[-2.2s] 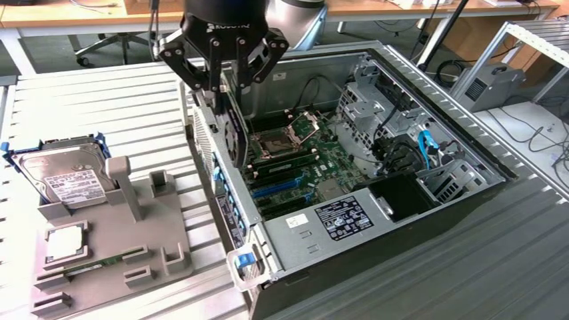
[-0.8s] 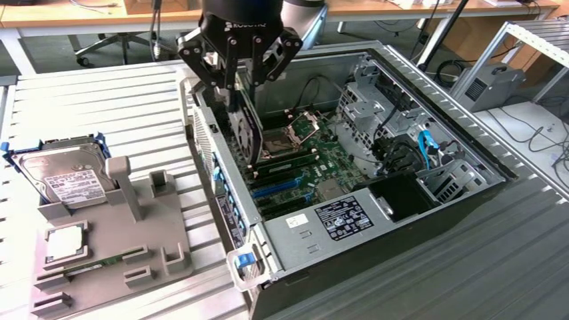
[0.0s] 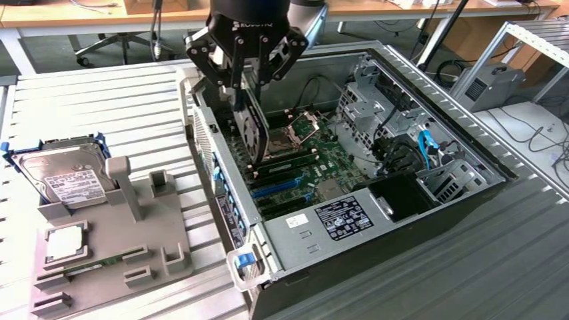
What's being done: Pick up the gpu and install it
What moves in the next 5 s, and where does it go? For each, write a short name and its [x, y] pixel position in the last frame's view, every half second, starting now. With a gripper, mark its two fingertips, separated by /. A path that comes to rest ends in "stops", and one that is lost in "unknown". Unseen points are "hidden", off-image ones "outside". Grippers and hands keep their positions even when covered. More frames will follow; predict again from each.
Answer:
graphics card with black fan: [249, 115] [252, 114] [256, 113] [260, 112] [264, 111] [269, 110] [291, 107] [307, 104] [313, 103] [316, 103] [318, 104]
gripper: [253, 104]/[239, 106] [256, 103]/[242, 105] [260, 103]/[246, 105] [263, 102]/[249, 104] [265, 102]/[252, 104] [273, 101]/[259, 102] [288, 98]/[275, 100] [314, 94]/[302, 96] [317, 94]/[305, 95] [319, 94]/[307, 96] [321, 95]/[309, 97]

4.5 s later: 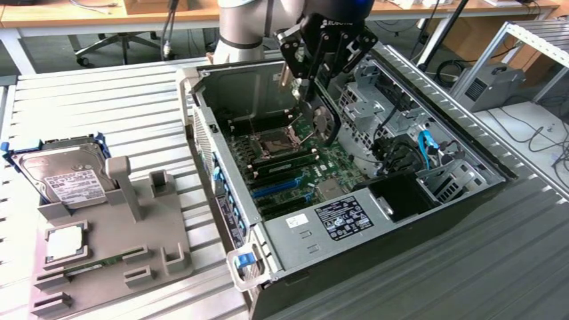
graphics card with black fan: [316, 103] [318, 104] [320, 104] [322, 105] [324, 105] [326, 105] [328, 106] [329, 107] [331, 107] stops
gripper: [319, 94]/[307, 96] [321, 95]/[309, 97] [323, 96]/[311, 97] [325, 96]/[313, 98] [327, 97]/[315, 98] [328, 97]/[317, 99] [331, 98]/[319, 100] [333, 99]/[322, 100] [334, 99]/[324, 101] stops

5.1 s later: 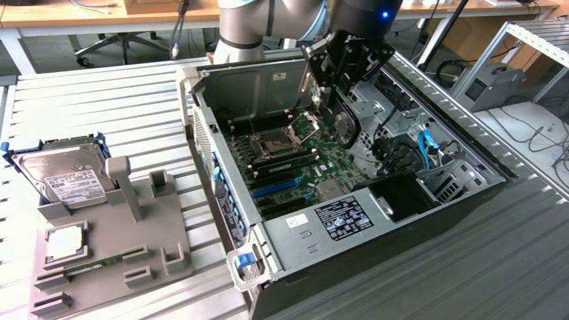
graphics card with black fan: [336, 108] [339, 110] [341, 111] [343, 111] [345, 112] [347, 112] [349, 113] [352, 114] [354, 114] stops
gripper: [339, 100]/[328, 102] [341, 101]/[330, 102] [343, 102]/[333, 103] [345, 102]/[335, 104] [347, 103]/[337, 105] [348, 103]/[338, 105] [351, 104]/[341, 106] [354, 105]/[344, 107] [356, 106]/[346, 107] stops

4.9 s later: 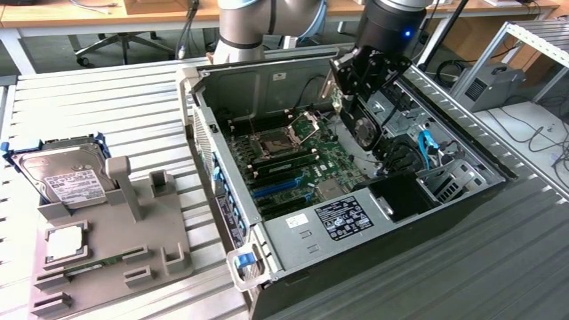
graphics card with black fan: [357, 115] [360, 114] [361, 112] [362, 111] [363, 110] [363, 109] [360, 109] [355, 110] [350, 111] [347, 112] [344, 114]
gripper: [359, 106]/[350, 108] [361, 106]/[352, 108] [363, 106]/[354, 107] [365, 105]/[356, 107] [367, 105]/[358, 106] [366, 103]/[357, 105] [362, 102]/[353, 104] [357, 103]/[348, 105] [353, 104]/[344, 105] [349, 105]/[340, 106] [346, 106]/[336, 107]

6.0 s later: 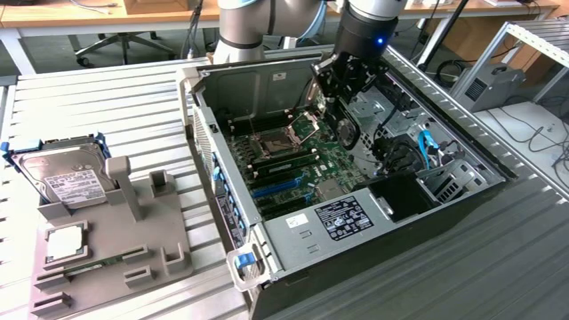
graphics card with black fan: [337, 116] [336, 117] [335, 118] [333, 118] [329, 120] [326, 121] [323, 122] stops
gripper: [342, 108]/[332, 109] [341, 108]/[332, 110] [340, 109]/[331, 110] [339, 109]/[329, 111] [334, 111]/[324, 112] [330, 112]/[321, 113] [326, 113]/[317, 114] stops

